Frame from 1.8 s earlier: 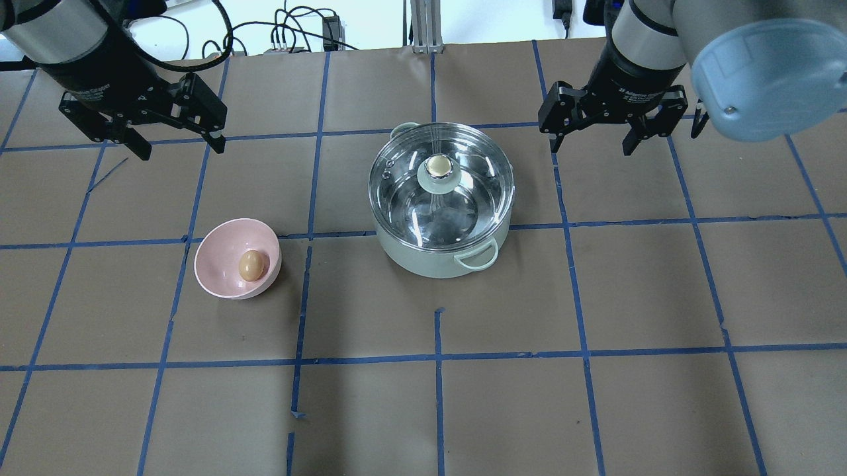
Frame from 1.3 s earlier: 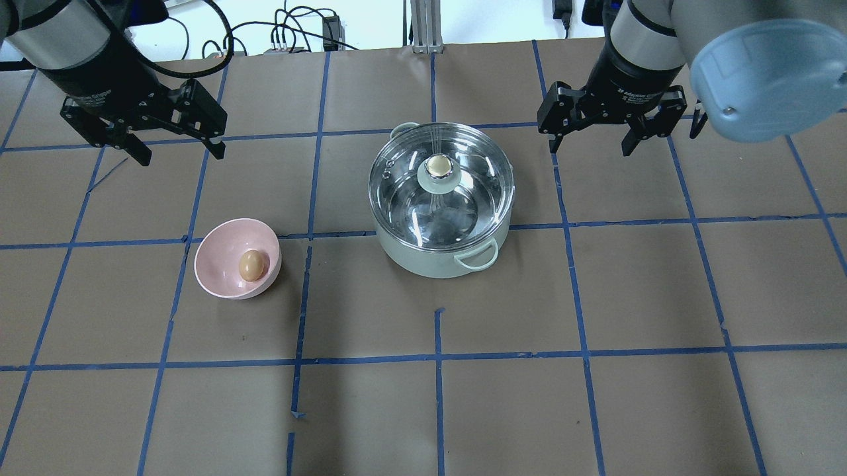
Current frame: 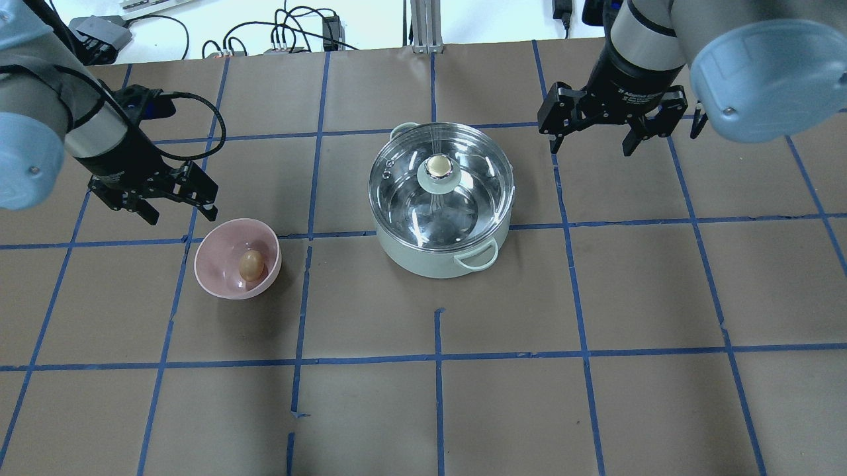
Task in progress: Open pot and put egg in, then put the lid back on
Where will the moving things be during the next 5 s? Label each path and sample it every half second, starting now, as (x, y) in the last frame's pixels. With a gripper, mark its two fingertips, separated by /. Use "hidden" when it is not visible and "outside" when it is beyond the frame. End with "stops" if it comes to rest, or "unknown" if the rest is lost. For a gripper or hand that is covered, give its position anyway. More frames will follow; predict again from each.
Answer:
robot's left gripper: (168, 213)/(220, 212) (193, 221)/(241, 226) (195, 242)/(241, 250) (198, 248)/(244, 254) (205, 251)/(253, 252) (216, 256)/(263, 250) (217, 258)/(264, 249) (220, 262)/(265, 252) stops
robot's right gripper: (553, 150)/(620, 155) (555, 150)/(621, 155) (555, 150)/(622, 156) (554, 150)/(620, 155) (552, 158)/(619, 164) (553, 160)/(619, 165) (542, 149)/(608, 155) (471, 139)/(532, 147) (427, 151)/(480, 161) (411, 159)/(464, 168) (414, 166)/(459, 174)

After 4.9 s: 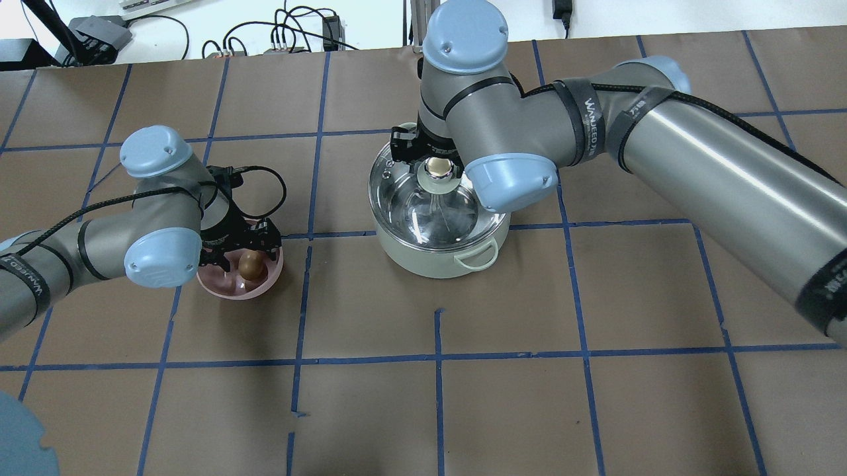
brown egg: (251, 266) (243, 267) (248, 269) (247, 261) (255, 243) (286, 209) (317, 176) (366, 172) (394, 178) (408, 192) hidden
glass pot lid: (441, 186) (438, 186) (483, 165) (539, 157) (581, 155) (594, 156) (608, 157) (611, 159) stops
robot's left gripper: (226, 263)/(268, 254) (226, 260)/(265, 251) (236, 260)/(257, 255) (235, 256)/(256, 252) (227, 236)/(248, 232) (238, 203)/(260, 199) (295, 161)/(319, 159) (352, 157)/(376, 159) (383, 163)/(407, 166) (392, 174)/(415, 178) (391, 181)/(413, 185)
robot's right gripper: (412, 165)/(461, 173) (428, 170)/(456, 174) (452, 148)/(483, 154) (539, 129)/(574, 135) (562, 134)/(597, 139) (571, 135)/(606, 139) (592, 138)/(626, 142) (595, 140)/(629, 144) (593, 144)/(627, 148) stops

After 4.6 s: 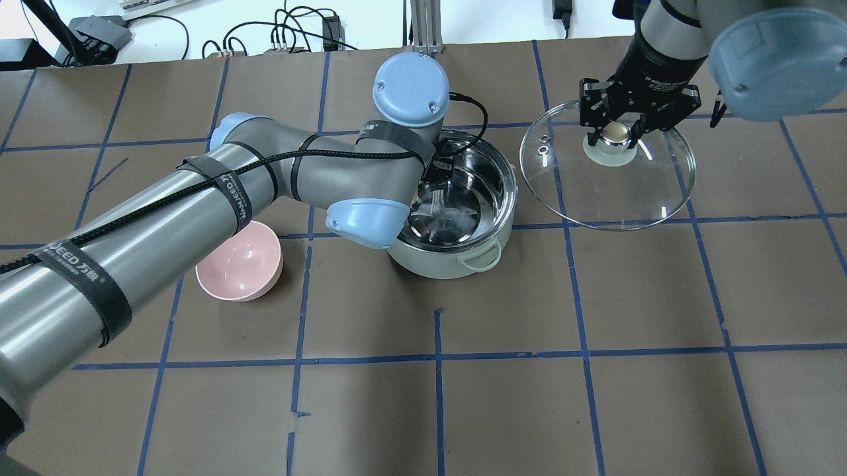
glass pot lid: (607, 164) (607, 164) (607, 165) (590, 168) (570, 171) (518, 180) (467, 190) (440, 196) (439, 195) (440, 186) (442, 184)
robot's left gripper: (392, 177)/(414, 181) (390, 180)/(414, 185) (355, 145)/(403, 153) (255, 141)/(313, 136) (179, 162)/(246, 158) (156, 156)/(226, 157) (148, 155)/(218, 156) stops
robot's right gripper: (592, 145)/(625, 149) (591, 146)/(625, 150) (591, 146)/(625, 150) (587, 146)/(621, 150) (528, 154)/(562, 159) (477, 157)/(510, 164) (436, 168)/(467, 174) (424, 172)/(454, 177) (423, 173)/(453, 177) (425, 160)/(454, 165) (426, 161)/(455, 165)

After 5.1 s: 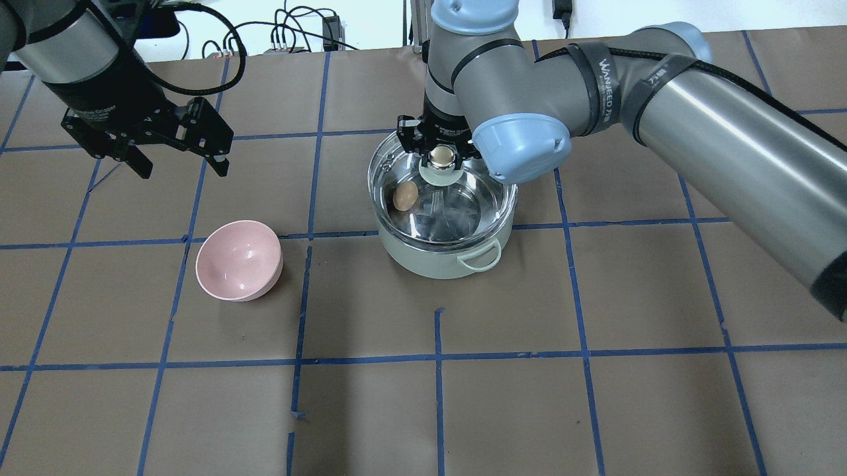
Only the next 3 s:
robot's right gripper: (427, 161)/(456, 165) (427, 159)/(456, 163) (427, 157)/(457, 162) (425, 155)/(459, 160) (463, 123)/(499, 131) (556, 91)/(598, 106) (595, 108)/(657, 127)

